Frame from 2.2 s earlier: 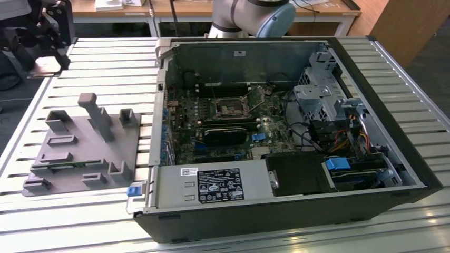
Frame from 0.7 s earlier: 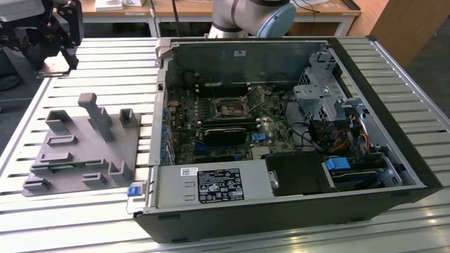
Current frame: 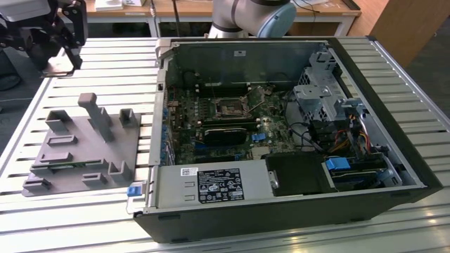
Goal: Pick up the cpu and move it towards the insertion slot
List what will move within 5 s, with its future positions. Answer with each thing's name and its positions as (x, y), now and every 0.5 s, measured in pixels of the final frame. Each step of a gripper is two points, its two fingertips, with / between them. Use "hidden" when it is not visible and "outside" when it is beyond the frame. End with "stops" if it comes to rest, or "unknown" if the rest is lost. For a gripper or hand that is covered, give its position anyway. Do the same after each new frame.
square silver CPU: (60, 66) (63, 66) (66, 66) (70, 66) (73, 66) (78, 65) (82, 65) (86, 65) (91, 65) (95, 65) (99, 65)
gripper: (75, 65)/(45, 66) (78, 65)/(48, 66) (81, 64)/(50, 66) (84, 64)/(54, 66) (88, 64)/(58, 65) (94, 64)/(64, 65) (98, 64)/(68, 65) (102, 64)/(73, 65) (107, 64)/(77, 65) (111, 64)/(81, 65) (115, 64)/(86, 65)

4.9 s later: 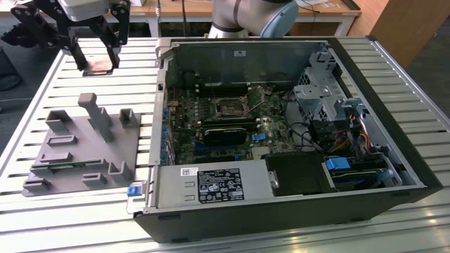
square silver CPU: (98, 65) (102, 65) (106, 65) (110, 65) (114, 65) (117, 64) (121, 64) (124, 64) (128, 63) (132, 63) (136, 63)
gripper: (114, 64)/(85, 65) (118, 63)/(89, 65) (122, 63)/(93, 64) (126, 63)/(97, 64) (129, 63)/(101, 64) (133, 63)/(104, 64) (136, 63)/(108, 64) (140, 63)/(111, 64) (143, 63)/(115, 64) (147, 63)/(118, 64) (151, 63)/(123, 64)

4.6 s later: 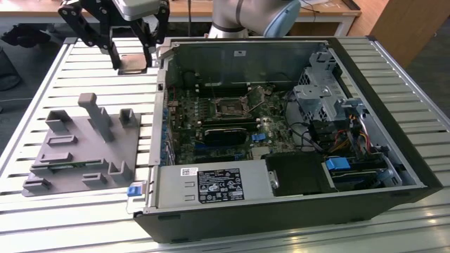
square silver CPU: (132, 63) (137, 63) (141, 63) (146, 63) (152, 63) (157, 63) (162, 62) (168, 62) (172, 61) (175, 59) (177, 57)
gripper: (148, 63)/(119, 64) (152, 63)/(124, 64) (157, 62)/(129, 64) (161, 62)/(134, 63) (166, 62)/(139, 63) (171, 62)/(144, 63) (177, 62)/(150, 63) (182, 61)/(155, 62) (186, 60)/(159, 62) (189, 59)/(162, 60) (190, 57)/(164, 58)

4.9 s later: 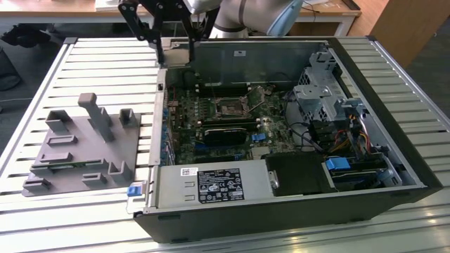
square silver CPU: (176, 58) (180, 55) (185, 53) (193, 51) (201, 49) (209, 48) (217, 46) (221, 43) (224, 40) (228, 38) (231, 38)
gripper: (190, 57)/(164, 58) (192, 55)/(166, 56) (198, 52)/(172, 53) (205, 50)/(181, 51) (214, 49)/(190, 50) (222, 48)/(198, 48) (228, 46)/(205, 46) (231, 42)/(209, 43) (235, 39)/(213, 40) (239, 37)/(217, 38) (243, 37)/(221, 38)

